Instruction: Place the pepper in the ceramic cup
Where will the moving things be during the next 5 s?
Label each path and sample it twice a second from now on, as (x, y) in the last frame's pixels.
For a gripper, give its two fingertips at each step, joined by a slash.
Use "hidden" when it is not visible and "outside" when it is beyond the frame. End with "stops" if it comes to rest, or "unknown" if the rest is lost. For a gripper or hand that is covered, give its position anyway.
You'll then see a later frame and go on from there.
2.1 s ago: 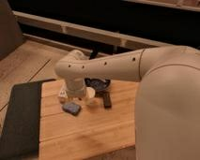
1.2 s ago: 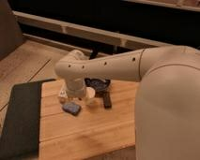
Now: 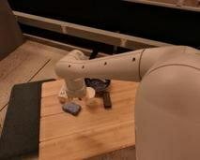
robot's right gripper: (70, 105)/(90, 103) (68, 97)/(87, 93) (67, 84)/(85, 78) (68, 84)/(86, 78) (66, 82)/(81, 74) (70, 86)/(84, 81) (70, 89)/(83, 84) (70, 89)/(83, 84) (68, 90)/(80, 84) (70, 91)/(81, 85) (70, 94)/(81, 88)

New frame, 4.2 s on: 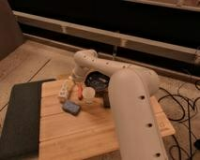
red chili pepper: (80, 91) (80, 91) (80, 91) (80, 91) (77, 90) (74, 88) (71, 87) (69, 80) (74, 78) (77, 80) (81, 82)
robot's right gripper: (69, 91)/(80, 85) (70, 92)/(81, 85) (70, 95)/(82, 89) (73, 97)/(85, 91) (74, 98)/(87, 93) (77, 96)/(81, 95) (77, 91)/(78, 91) (72, 82)/(73, 82) (76, 81)/(77, 80) (82, 85)/(83, 84) (81, 85)/(82, 84)

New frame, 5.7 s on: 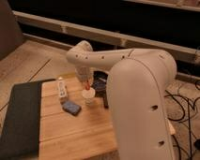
red chili pepper: (87, 85) (88, 87) (86, 90) (87, 90) (88, 91) (88, 92) (87, 93) (85, 94) (84, 94) (83, 93) (84, 92)
robot's right gripper: (88, 87)/(89, 86) (87, 89)/(89, 89) (86, 91)/(87, 91) (87, 92)/(88, 91) (87, 92)/(88, 91) (84, 94)/(91, 91) (79, 98)/(95, 89) (79, 99)/(96, 90) (79, 98)/(96, 89) (78, 97)/(95, 89) (80, 95)/(93, 89)

